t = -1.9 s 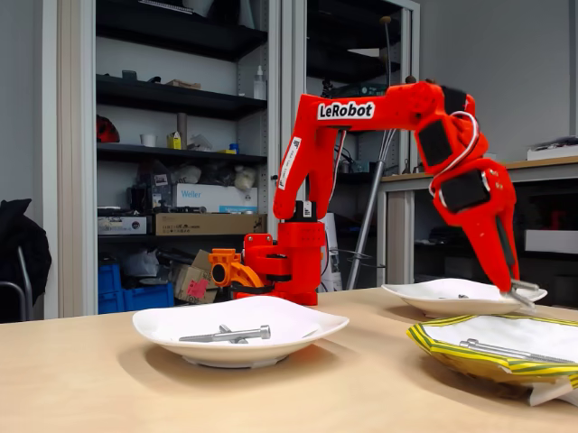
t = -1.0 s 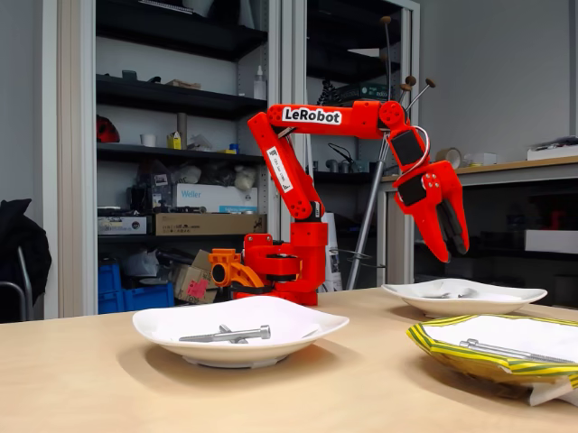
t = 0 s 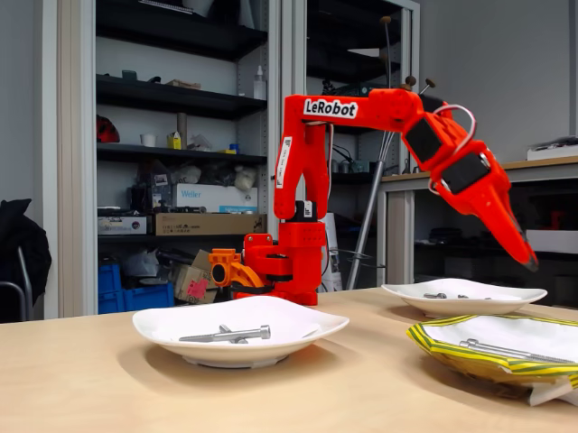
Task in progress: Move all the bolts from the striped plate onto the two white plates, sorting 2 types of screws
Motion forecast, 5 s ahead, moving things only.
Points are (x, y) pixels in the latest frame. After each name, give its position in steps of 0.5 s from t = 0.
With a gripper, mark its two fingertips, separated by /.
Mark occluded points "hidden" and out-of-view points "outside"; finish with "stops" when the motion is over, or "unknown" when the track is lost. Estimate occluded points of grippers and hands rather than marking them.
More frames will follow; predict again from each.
long silver bolt: (518, 353) (518, 353) (518, 353) (514, 345) (506, 331) (498, 318) (398, 261) (290, 254) (247, 278) (250, 308) (252, 326)
long silver bolt: (509, 354) (509, 354) (509, 354) (506, 348) (500, 336) (494, 325) (393, 269) (283, 262) (238, 286) (238, 314) (238, 331)
long silver bolt: (227, 336) (227, 336) (227, 336) (227, 336) (227, 336) (227, 336) (227, 336) (227, 336) (231, 335) (239, 334) (244, 333)
gripper: (536, 271)/(531, 267) (557, 332)/(549, 333) (549, 347)/(540, 349) (529, 358)/(521, 360) (529, 373)/(524, 374) (504, 338)/(504, 338) (442, 263)/(442, 263) (273, 270)/(273, 270) (259, 294)/(252, 293) (300, 291)/(279, 287) (426, 267)/(416, 266)

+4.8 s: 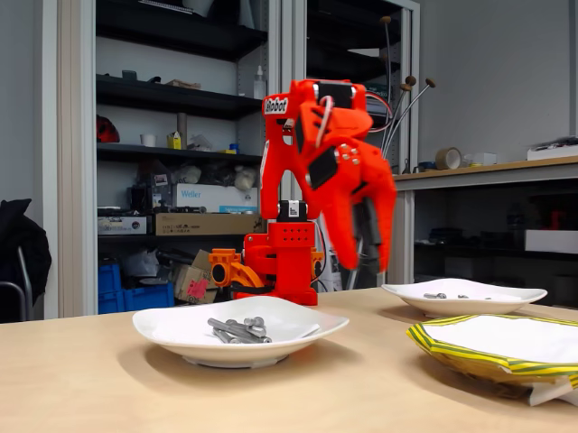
gripper: (378, 278)/(365, 276) (447, 254)/(447, 254) (389, 270)/(389, 270) (355, 308)/(355, 308) (332, 321)/(331, 321) stops

